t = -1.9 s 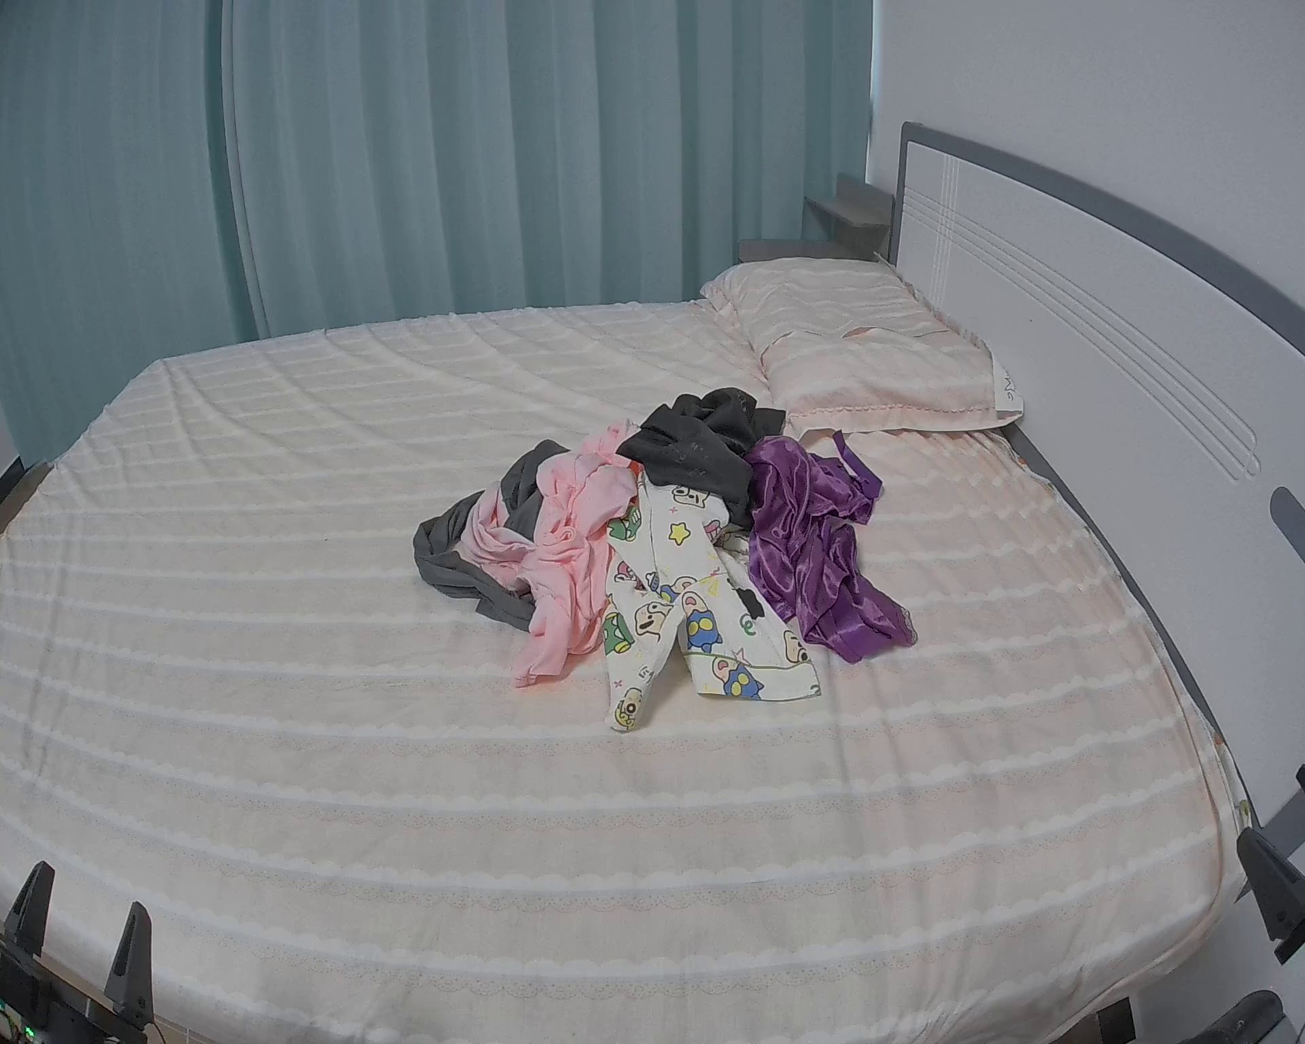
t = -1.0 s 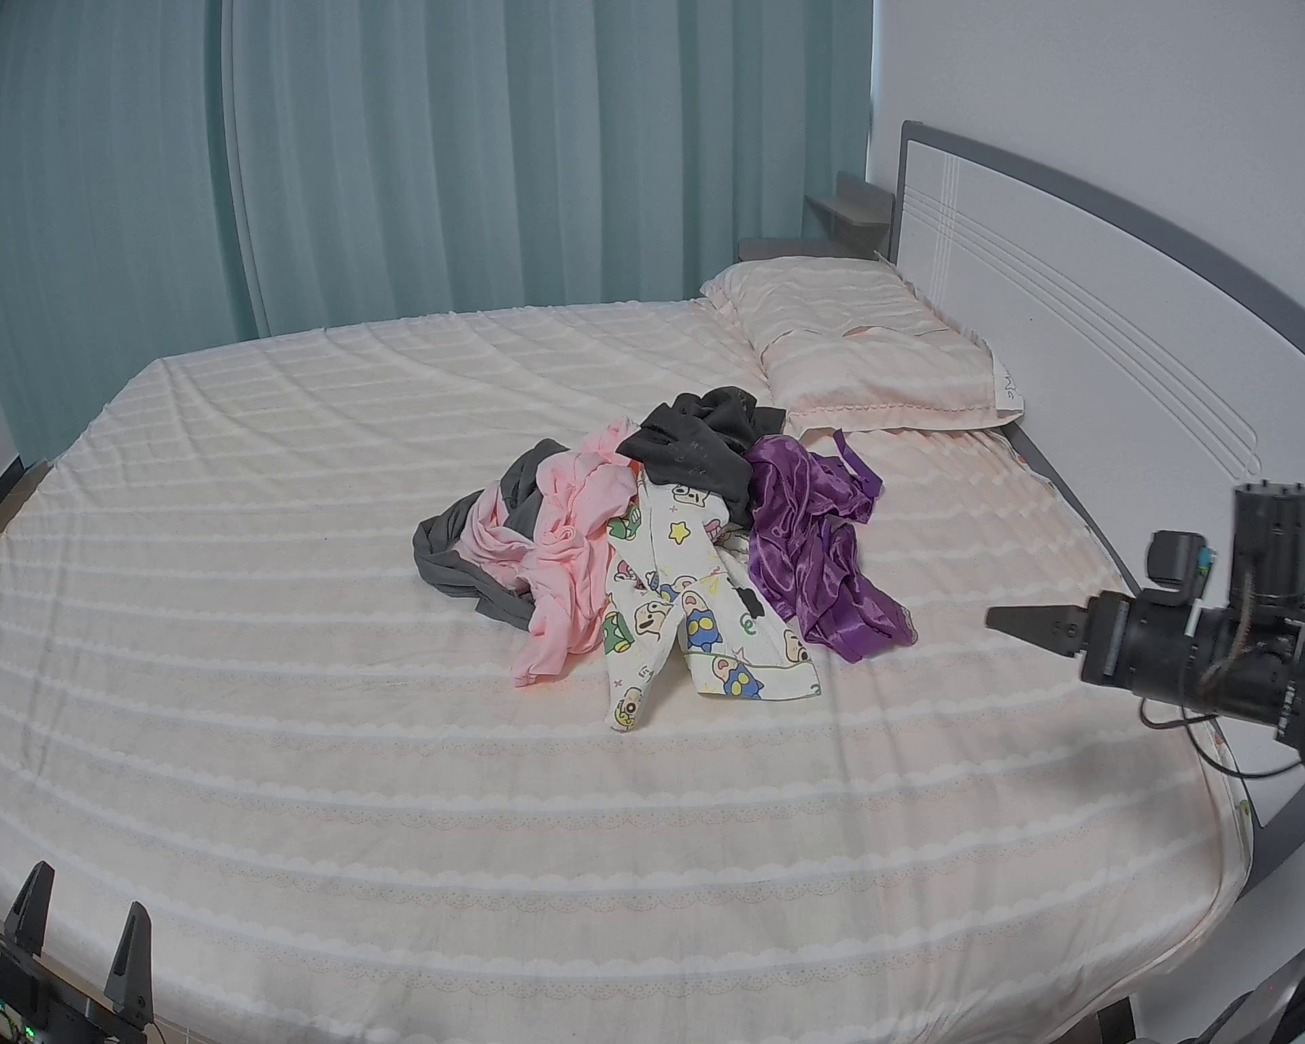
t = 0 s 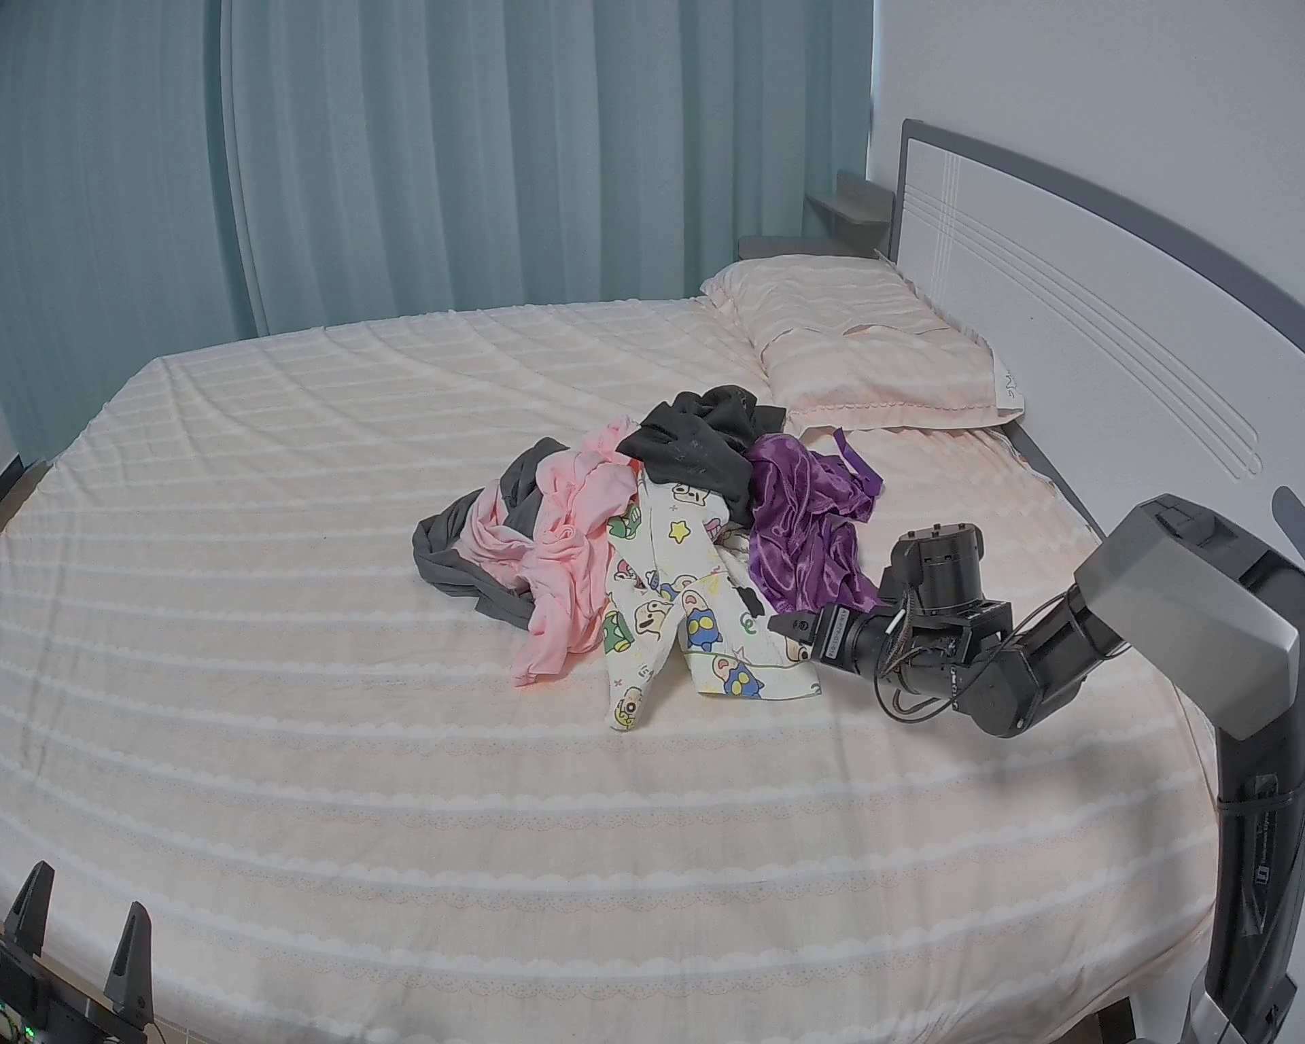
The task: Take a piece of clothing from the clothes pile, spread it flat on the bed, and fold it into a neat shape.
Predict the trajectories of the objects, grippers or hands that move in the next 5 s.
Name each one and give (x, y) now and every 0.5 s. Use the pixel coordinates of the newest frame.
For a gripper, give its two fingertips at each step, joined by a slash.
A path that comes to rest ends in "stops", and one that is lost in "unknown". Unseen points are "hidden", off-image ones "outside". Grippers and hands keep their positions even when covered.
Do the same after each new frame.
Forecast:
white cartoon-print pajama shirt: (695, 597) (695, 597) (695, 597) (687, 596) (688, 600) (719, 621) (756, 645) (787, 665) (795, 665) stops
robot's left gripper: (49, 866)/(138, 905) (49, 866)/(138, 905) (49, 866)/(138, 905) (49, 866)/(138, 905) (49, 866)/(138, 905) (49, 866)/(138, 905) (50, 860)/(145, 911) (83, 768)/(172, 844) (299, 758)/(401, 828) (474, 740)/(582, 776) (573, 697)/(669, 712)
robot's right gripper: (776, 623)/(850, 649) (731, 641)/(806, 662) (728, 643)/(804, 662) (734, 660)/(747, 662) (762, 689)/(768, 691) (826, 765)/(831, 766) (929, 810)/(933, 811) (972, 781)/(975, 783) (994, 778)/(996, 780) stops

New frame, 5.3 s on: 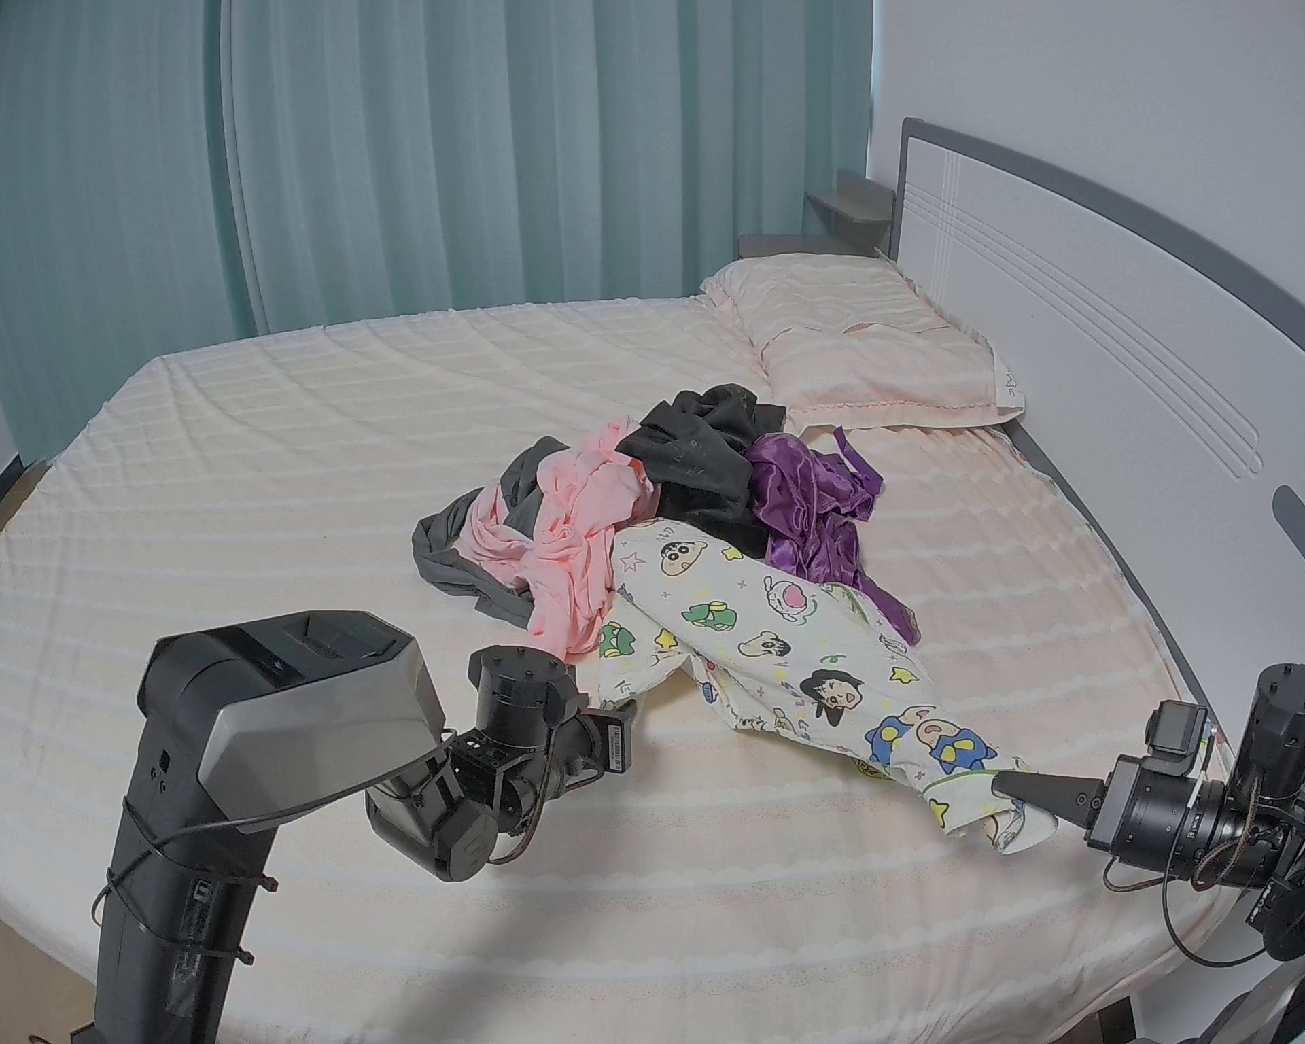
white cartoon-print pajama shirt: (799, 665) (774, 668) (755, 650) (774, 645) (772, 719) (767, 758) (754, 730) (741, 699) (740, 702) (746, 708) (762, 720)
robot's left gripper: (582, 698)/(630, 704) (575, 710)/(581, 710) (493, 634)/(500, 634) (537, 424)/(546, 421) (503, 605)/(512, 604) (469, 696)/(477, 696) (465, 700)/(472, 699) (463, 699)/(470, 698) (446, 681)/(453, 679) (433, 670)/(440, 668) (436, 672)/(443, 671)
robot's right gripper: (1001, 778)/(1003, 780) (1006, 773)/(1008, 774) (1024, 638)/(1026, 641) (1031, 396)/(1031, 402) (1028, 549)/(1028, 552) (990, 635)/(991, 638) (1008, 629)/(1010, 632) (1012, 627)/(1013, 630) (1013, 623)/(1014, 626) (1011, 610)/(1012, 613) (994, 624)/(995, 627)

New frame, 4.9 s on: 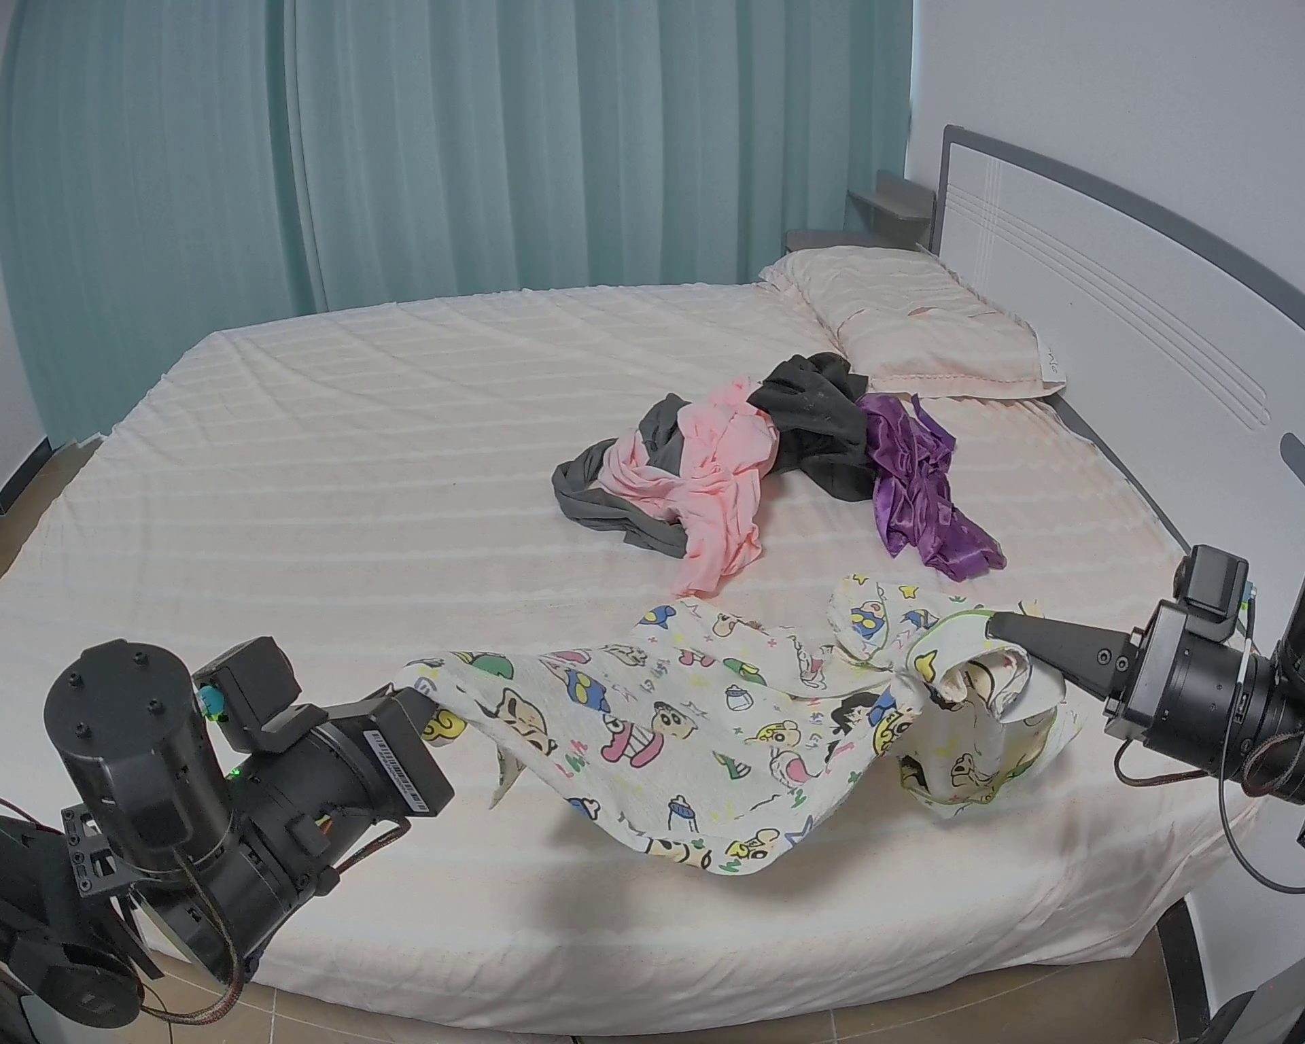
white cartoon-print pajama shirt: (759, 718) (775, 728) (781, 736) (780, 733) (779, 731) (806, 723) (807, 700) (759, 657) (726, 630) (724, 669) (722, 708)
robot's left gripper: (435, 672)/(442, 670) (437, 673)/(445, 672) (437, 673)/(445, 672) (434, 669)/(441, 668) (409, 652)/(416, 650) (354, 630)/(361, 628) (204, 521)/(207, 517) (218, 427)/(223, 421) (335, 401)/(342, 396) (390, 438)/(397, 434) (412, 488)/(418, 484)
robot's right gripper: (997, 622)/(998, 624) (974, 641)/(976, 643) (966, 629)/(967, 632) (967, 602)/(968, 605) (1003, 581)/(1004, 584) (1092, 531)/(1090, 534) outside (1166, 199)/(1163, 206) (1002, 234)/(1004, 240) (958, 292)/(960, 297) (930, 342)/(933, 346)

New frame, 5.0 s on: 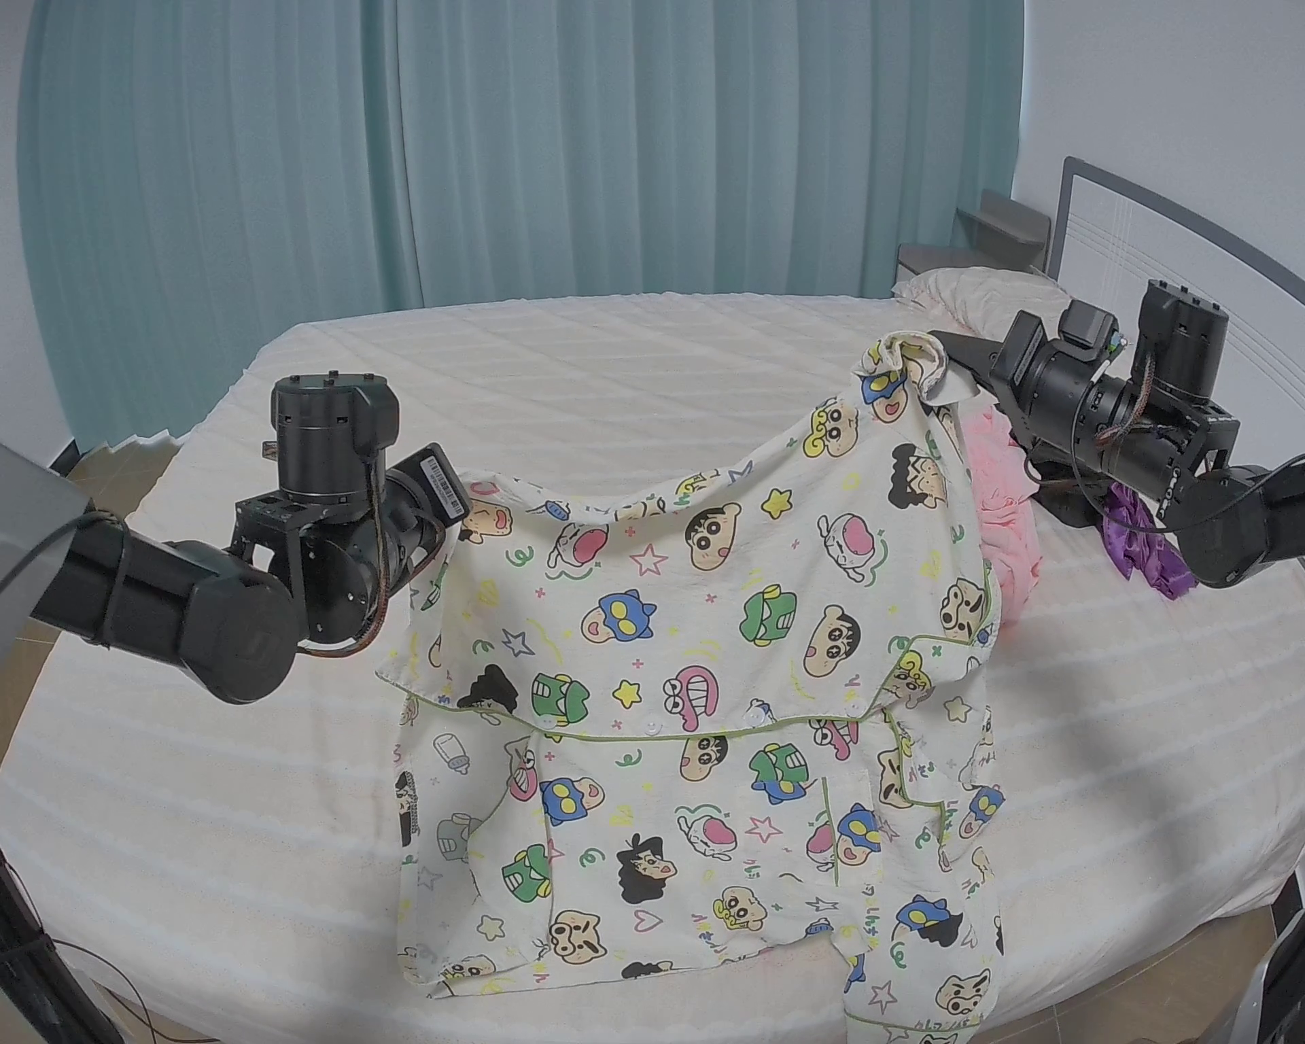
white cartoon-print pajama shirt: (722, 708) (715, 735) (707, 763) (701, 785) stops
robot's left gripper: (412, 488)/(418, 484) (427, 525)/(433, 522) (427, 540)/(449, 528) (374, 565)/(452, 523) (356, 613)/(436, 569) (361, 719)/(440, 658) (387, 753)/(463, 683) (395, 761)/(470, 692) stops
robot's right gripper: (930, 342)/(933, 346) (908, 413)/(911, 417) (876, 451)/(891, 465) (852, 449)/(906, 500) (915, 509)/(967, 563) (961, 646)/(1011, 702) (956, 697)/(1011, 740) (967, 702)/(1024, 742) (937, 726)/(1010, 744) (911, 737)/(973, 744) (953, 741)/(957, 742)

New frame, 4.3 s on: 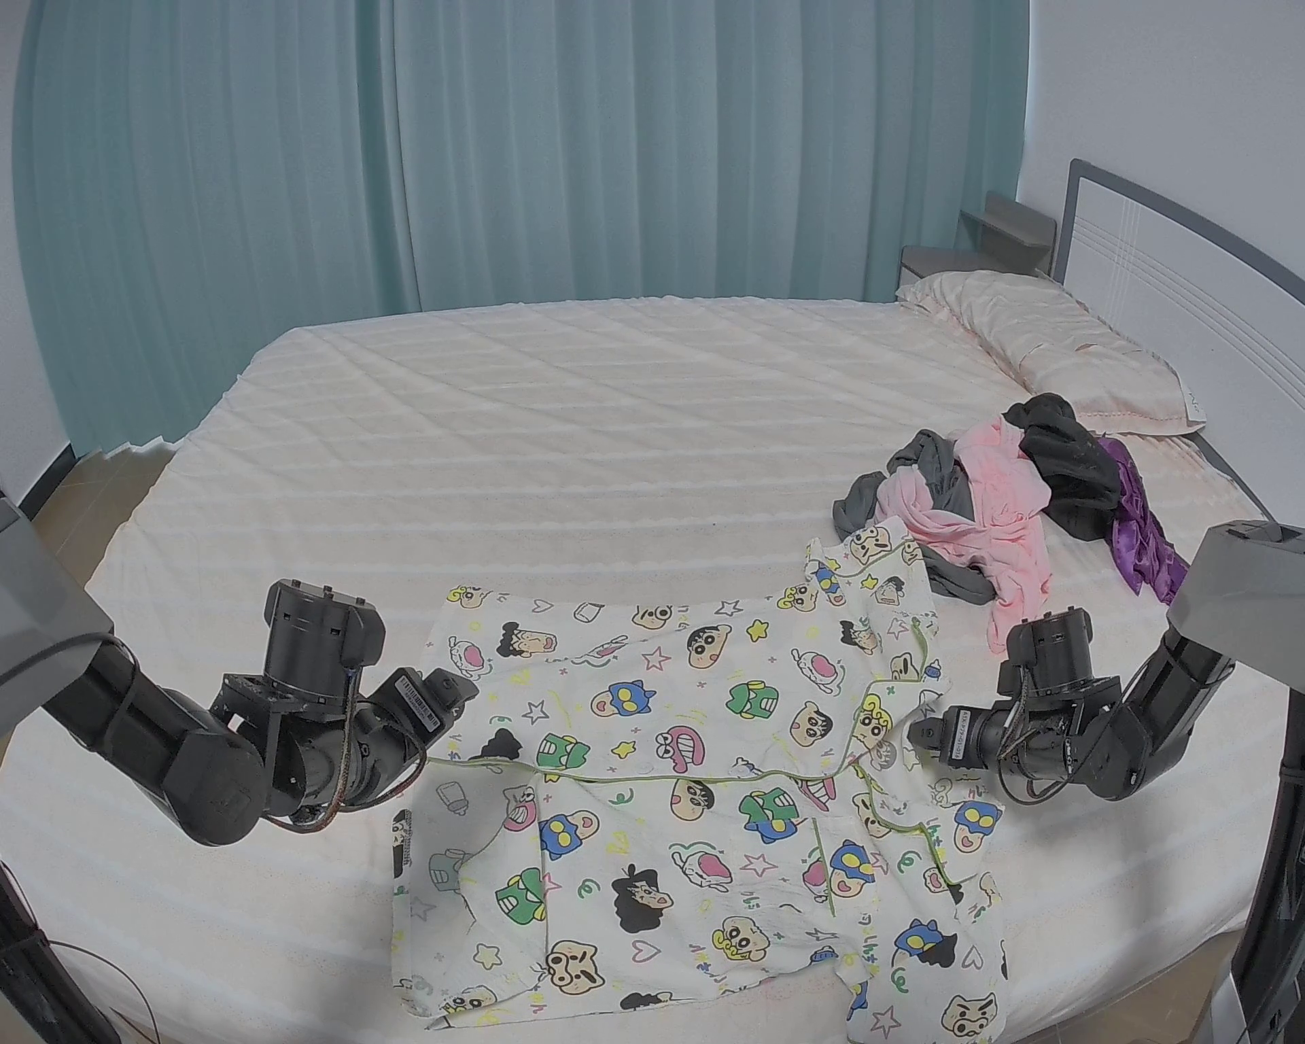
white cartoon-print pajama shirt: (701, 785) (708, 785) (714, 785) (721, 785) (728, 785) stops
robot's left gripper: (396, 762)/(470, 693) (396, 762)/(470, 693) (397, 763)/(472, 694) (400, 771)/(478, 704) (413, 790)/(494, 727) (446, 865)/(529, 803) (464, 887)/(547, 826) (489, 853)/(494, 850) (443, 777)/(447, 773) (431, 763)/(436, 759) (381, 790)/(453, 739)
robot's right gripper: (910, 731)/(987, 742) (945, 744)/(949, 745) (988, 733)/(992, 734) (1045, 723)/(1049, 724) (1050, 700)/(1085, 718) (1030, 687)/(1089, 726) (1018, 684)/(1079, 723) stops

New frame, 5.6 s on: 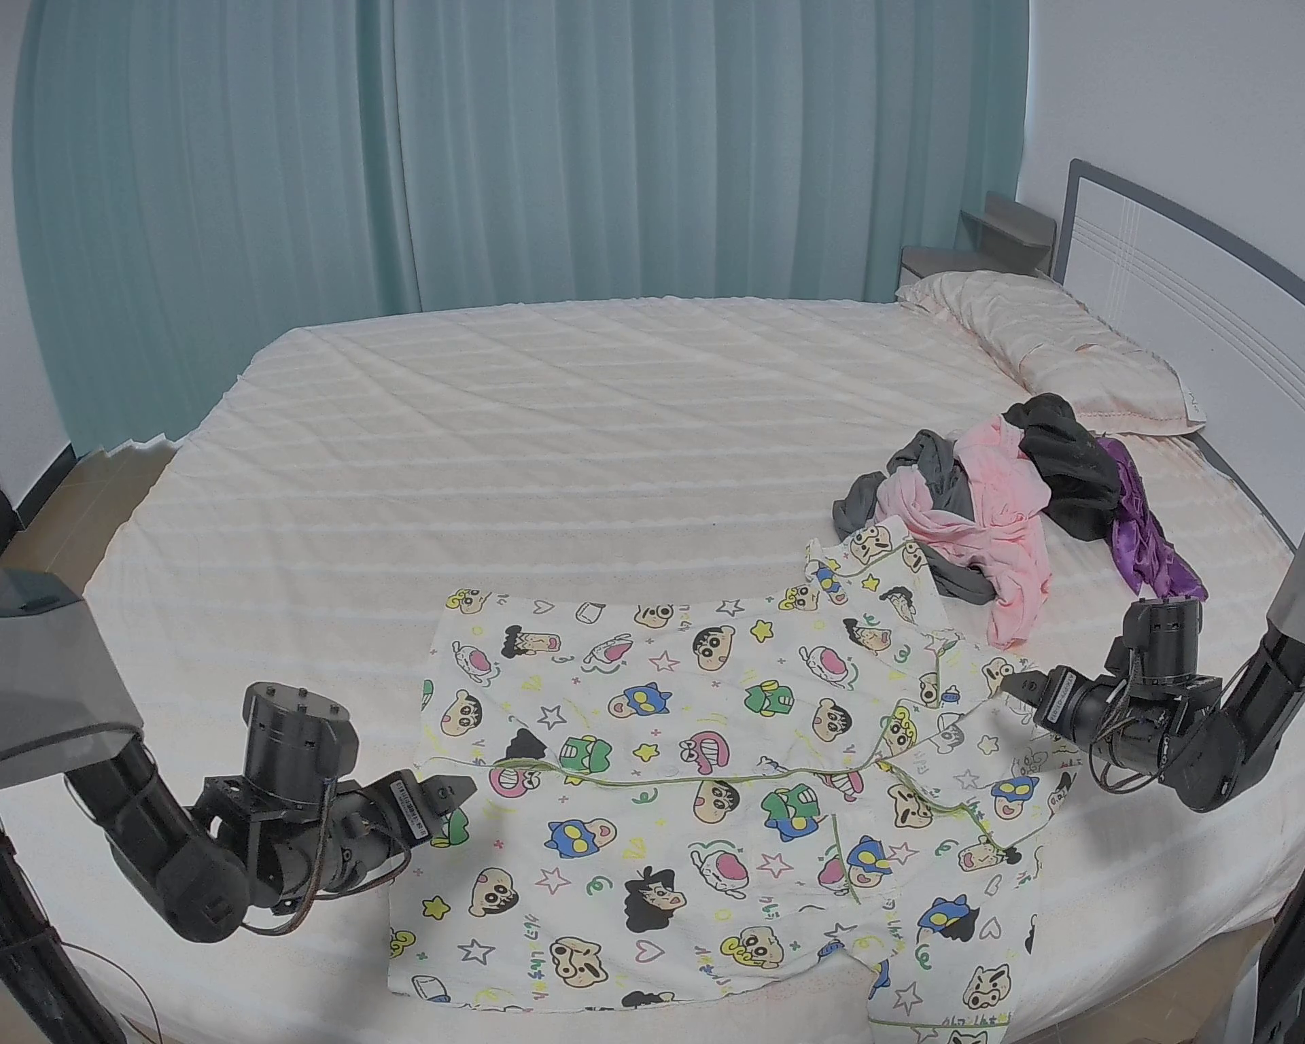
white cartoon-print pajama shirt: (732, 785) (730, 779) (732, 726) stops
robot's left gripper: (385, 826)/(469, 786) (374, 877)/(451, 826) (384, 922)/(461, 870) (416, 912)/(484, 846) (428, 884)/(432, 881) (420, 880)/(423, 876) (419, 880)/(422, 876) (421, 884)/(424, 880) stops
robot's right gripper: (1007, 682)/(1071, 719) (1002, 726)/(1067, 763) (1008, 761)/(1072, 798) (988, 794)/(1054, 827) (950, 864)/(1024, 881) (958, 858)/(992, 866) (1007, 796)/(1010, 797) (1000, 776)/(1069, 789) (987, 854)/(1057, 839) (1003, 854)/(1014, 851) (1023, 879)/(1028, 878)

